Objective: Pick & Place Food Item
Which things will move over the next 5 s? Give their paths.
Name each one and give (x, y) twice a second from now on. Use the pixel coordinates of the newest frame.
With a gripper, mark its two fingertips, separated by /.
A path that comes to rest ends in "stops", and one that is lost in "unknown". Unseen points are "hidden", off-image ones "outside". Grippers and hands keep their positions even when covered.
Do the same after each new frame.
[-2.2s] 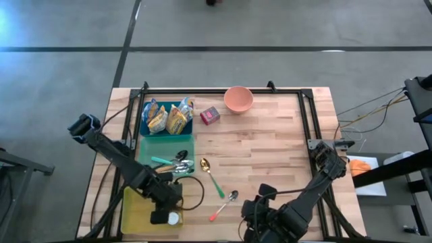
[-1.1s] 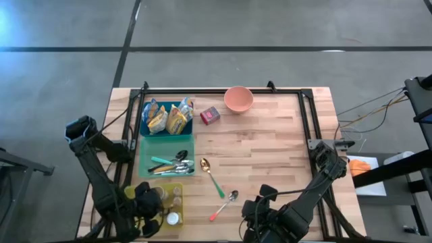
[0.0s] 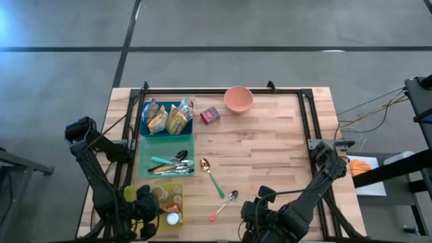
robot's left gripper: (165, 212)/(165, 212) (163, 209)/(165, 216) (162, 205)/(164, 218) (175, 194)/(179, 206) (195, 167)/(204, 171) (213, 170)/(224, 172) (205, 173)/(217, 174) (205, 174)/(216, 174) (208, 173)/(215, 172) (207, 177)/(213, 175) (206, 178)/(212, 176)
robot's right gripper: (244, 216)/(247, 207) (244, 216)/(247, 207) (244, 217)/(247, 208) (250, 206)/(255, 198) (264, 179)/(269, 173) (277, 165)/(281, 159) (277, 170)/(280, 164) (275, 172)/(278, 166) (274, 173)/(277, 167) (272, 175)/(275, 169) (271, 177)/(274, 171)

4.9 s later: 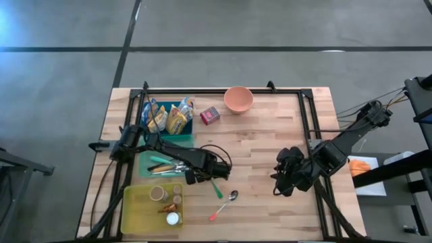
gold spoon with green handle: (211, 178) (209, 179) (207, 175) (205, 172) (200, 168) (182, 164) (171, 161) stops
robot's left gripper: (206, 178)/(213, 176) (207, 177)/(209, 177) (212, 179)/(212, 179) (223, 176)/(223, 176) (200, 159)/(200, 159) (173, 150)/(173, 150) (165, 162)/(165, 162) (168, 163)/(168, 163) (168, 166)/(168, 166) (168, 166)/(168, 166) (166, 163)/(169, 167)

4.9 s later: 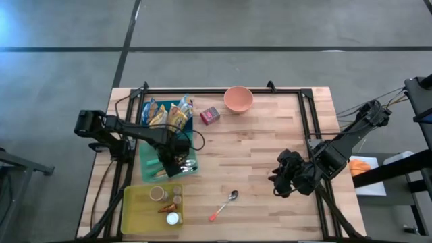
silver spoon with coral handle: (224, 205) (224, 205) (224, 205) (224, 205) (224, 205) (224, 205) (224, 205) (224, 205) (221, 202) (219, 200) (218, 199)
robot's left gripper: (167, 163)/(168, 166) (166, 155)/(172, 162) (199, 164)/(206, 169) (217, 183)/(222, 188) (226, 198)/(231, 203) (224, 198)/(228, 204) (226, 198)/(230, 204) (225, 197)/(229, 203) (224, 198)/(228, 205) (219, 195)/(220, 197) (219, 198)/(219, 198)
robot's right gripper: (269, 179)/(272, 173) (269, 179)/(272, 173) (269, 179)/(272, 173) (271, 177)/(275, 171) (282, 162)/(285, 157) (289, 151)/(290, 146) (286, 156)/(288, 150) stops

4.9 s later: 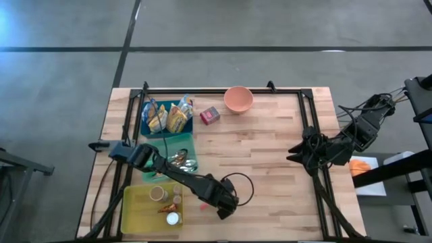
silver spoon with coral handle: (218, 198) (217, 200) (202, 184) (177, 165) (169, 165) (169, 168) stops
robot's left gripper: (219, 198)/(219, 198) (221, 198)/(221, 198) (207, 180)/(207, 180) (182, 158)/(182, 158) (174, 159)/(174, 159) (172, 163)/(172, 163) (173, 163)/(173, 163) (172, 163)/(172, 163) (175, 165)/(175, 165) (177, 165)/(177, 165) (176, 166)/(178, 169)
robot's right gripper: (287, 159)/(288, 153) (287, 159)/(288, 153) (287, 159)/(288, 153) (284, 160)/(286, 154) (283, 158)/(285, 152) (281, 158)/(283, 153) (279, 160)/(281, 155) stops

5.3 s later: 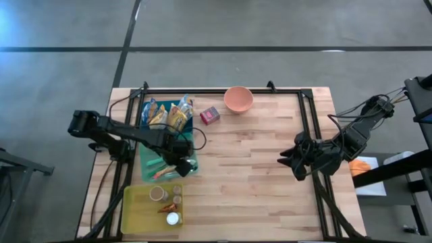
robot's left gripper: (176, 165)/(182, 170) (190, 149)/(196, 155) (199, 132)/(206, 137) (209, 118)/(216, 121) (209, 116)/(215, 118) (204, 105)/(213, 110) (206, 103)/(216, 108) (209, 109)/(218, 114) (208, 103)/(217, 108) (205, 100)/(215, 106) (205, 108)/(214, 117)
robot's right gripper: (278, 161)/(280, 156) (278, 163)/(280, 157) (278, 165)/(280, 159) (277, 161)/(279, 155) (276, 155)/(278, 150) (276, 154)/(278, 149) stops

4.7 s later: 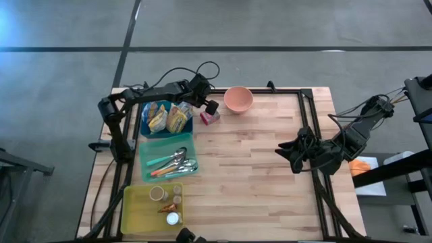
small pink box: (210, 115) (211, 117) (211, 117) (213, 118) (214, 118) (216, 123) (222, 138) (224, 142) (224, 144) stops
robot's left gripper: (205, 102)/(215, 108) (206, 111)/(214, 122) (206, 110)/(214, 121) (209, 111)/(216, 122) (208, 118)/(215, 129) (210, 122)/(216, 132) (216, 142)/(221, 148) (217, 146)/(222, 151) (218, 153)/(222, 156) stops
robot's right gripper: (275, 151)/(278, 146) (275, 151)/(278, 146) (275, 151)/(278, 147) (275, 151)/(278, 147) (274, 151)/(277, 147) (274, 149)/(277, 145) (264, 151)/(267, 142) (252, 147)/(257, 133) (240, 156)/(242, 138) (232, 157)/(230, 139) (228, 155)/(225, 137)

